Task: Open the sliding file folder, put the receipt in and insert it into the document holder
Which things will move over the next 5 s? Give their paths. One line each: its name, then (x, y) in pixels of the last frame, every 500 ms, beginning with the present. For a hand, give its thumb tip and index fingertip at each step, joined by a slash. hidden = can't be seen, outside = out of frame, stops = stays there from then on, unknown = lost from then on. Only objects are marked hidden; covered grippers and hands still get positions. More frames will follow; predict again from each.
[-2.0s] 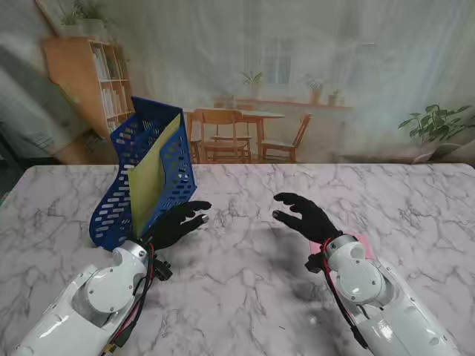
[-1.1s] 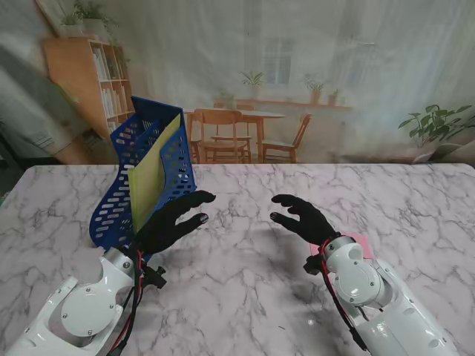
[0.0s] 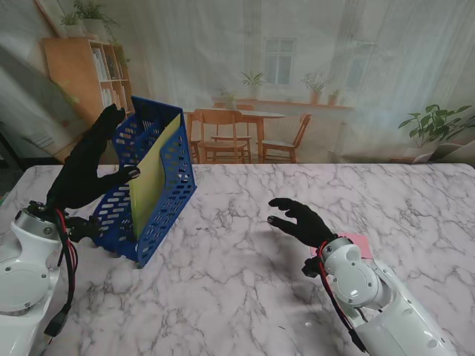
yellow sliding file folder: (154, 177) (154, 177) (154, 177) (153, 177) (150, 177) (153, 175) (151, 173) (145, 152) (149, 115) (192, 95) (237, 131)
left robot hand: (138, 172)/(122, 112) (142, 190)/(121, 143) (154, 194)/(135, 160) (146, 190)/(132, 168) (137, 189)/(125, 172) (143, 189)/(133, 173) (139, 185)/(133, 171) (128, 162)/(121, 149) (122, 123)/(112, 109) (158, 96)/(148, 80) (213, 122)/(205, 111)
right robot hand: (269, 220)/(269, 203) (268, 220)/(269, 204) (266, 221)/(267, 205) (266, 221)/(267, 205) (265, 221)/(266, 205) (264, 221)/(265, 206) (264, 221)/(264, 206) (263, 222)/(263, 207) (263, 222)/(263, 207) (266, 221)/(267, 200) (272, 220)/(281, 177)

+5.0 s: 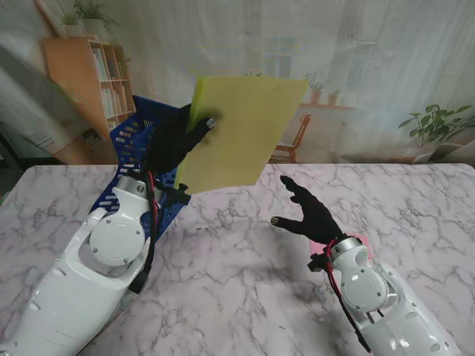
yellow sliding file folder: (237, 131) (250, 157) (256, 174) (261, 191) (264, 193) (265, 194) (269, 202) (271, 210) (272, 203) (276, 198) (277, 197)
left robot hand: (213, 122)/(205, 111) (229, 142)/(224, 134) (237, 156)/(233, 150) (245, 169)/(242, 165) (248, 172)/(246, 165) (246, 170)/(244, 164) (246, 170)/(245, 166) (250, 176)/(250, 172) (244, 174)/(242, 172) (237, 168)/(235, 167) (233, 168)/(232, 166)
right robot hand: (272, 220)/(281, 177) (279, 218)/(293, 176) (282, 214)/(297, 179) (284, 211)/(301, 182) (285, 212)/(303, 189) (283, 212)/(303, 195) (286, 209)/(295, 196) (284, 210)/(289, 198) (287, 202)/(292, 192) (290, 200)/(295, 189) (291, 199)/(295, 188)

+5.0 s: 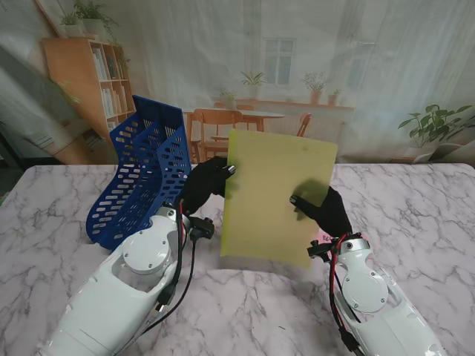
yellow sliding file folder: (277, 197) (275, 196) (278, 195) (282, 190) (282, 189) (283, 186) (286, 185) stops
left robot hand: (233, 168)/(232, 166) (231, 168)/(231, 167) (233, 171)/(232, 169) (237, 175)/(232, 171) (237, 177)/(233, 174) (236, 175)/(232, 171) (238, 176)/(235, 172) (244, 184)/(239, 179) (249, 192)/(242, 187) (253, 198)/(246, 192) (260, 208)/(250, 201)
right robot hand: (291, 199)/(295, 188) (291, 197)/(295, 188) (295, 194)/(298, 185) (300, 185)/(304, 177) (301, 182)/(305, 175) (301, 181)/(306, 174) (305, 176)/(309, 170) (307, 172)/(311, 166) (308, 168)/(312, 162) (310, 163)/(314, 159) (310, 159)/(315, 154)

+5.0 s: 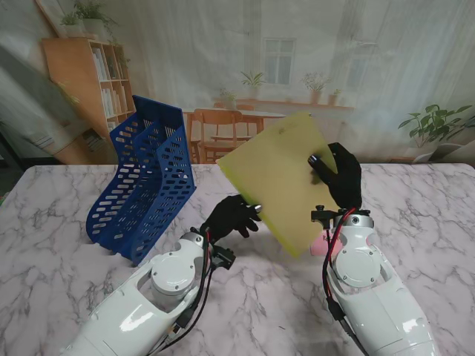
yellow sliding file folder: (289, 183) (289, 181) (289, 179) (287, 179) (286, 178) (288, 176) (289, 175) (289, 174) (282, 158) (277, 149) (277, 147)
left robot hand: (260, 208)/(250, 201) (254, 197)/(244, 189) (247, 185)/(238, 177) (231, 165)/(229, 154) (230, 159)/(227, 151) (235, 165)/(229, 157) (245, 177)/(236, 169) (251, 184)/(240, 177) (255, 185)/(243, 178) (258, 188)/(247, 181) (259, 187)/(246, 176)
right robot hand: (310, 159)/(315, 154) (311, 160)/(316, 156) (312, 162)/(317, 158) (310, 162)/(315, 157) (310, 162)/(314, 157) (312, 161)/(316, 156) (314, 158)/(318, 153) (315, 154)/(319, 149) (313, 137)/(317, 132) (312, 128)/(318, 123) (313, 127)/(318, 121)

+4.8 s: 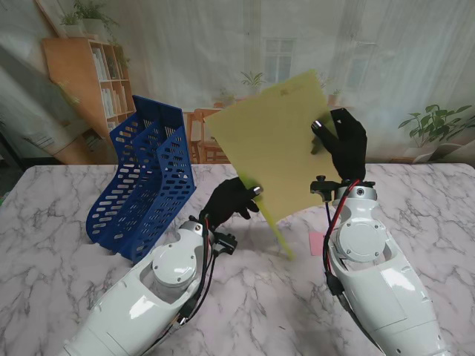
yellow sliding file folder: (277, 145) (278, 149) (279, 154) (279, 155) (280, 160) (281, 171) (282, 184) (282, 191) (277, 195) (276, 197) (276, 199)
left robot hand: (260, 190)/(249, 182) (256, 183)/(240, 167) (244, 172)/(231, 148) (246, 174)/(234, 152) (253, 177)/(241, 167) (253, 181)/(243, 173) (252, 184)/(244, 177) stops
right robot hand: (313, 125)/(318, 119) (313, 129)/(318, 124) (312, 134)/(317, 128) (311, 134)/(316, 129) (311, 139)/(316, 133) (313, 166)/(314, 151) (315, 197)/(311, 171) (317, 225)/(308, 184) (315, 236)/(303, 190) (308, 242)/(301, 192) (298, 244)/(299, 197)

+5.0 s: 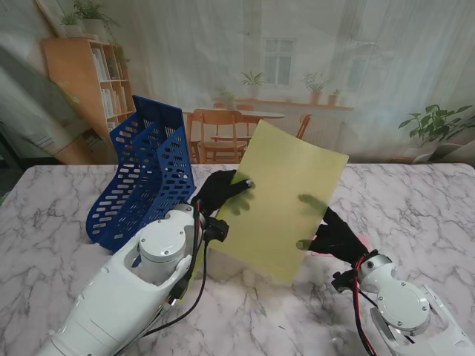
yellow sliding file folder: (276, 199) (280, 198) (284, 200) (285, 206) (281, 213) (276, 224) (272, 234) (269, 240) (267, 243) (265, 245) (264, 245)
left robot hand: (252, 182)/(247, 177) (255, 185)/(249, 179) (257, 188)/(251, 181) (257, 192)/(252, 186) (250, 201)/(245, 194) (239, 209)/(233, 199) (231, 206)/(226, 191) (258, 213)/(264, 188) (276, 225)/(288, 198) (286, 235)/(300, 208) (273, 235)/(285, 218)
right robot hand: (298, 244)/(299, 197) (301, 231)/(300, 198) (303, 221)/(300, 201) (301, 214)/(301, 203) (298, 213)/(302, 205) (294, 220)/(301, 211) (289, 226)/(297, 217) (286, 231)/(294, 221) stops

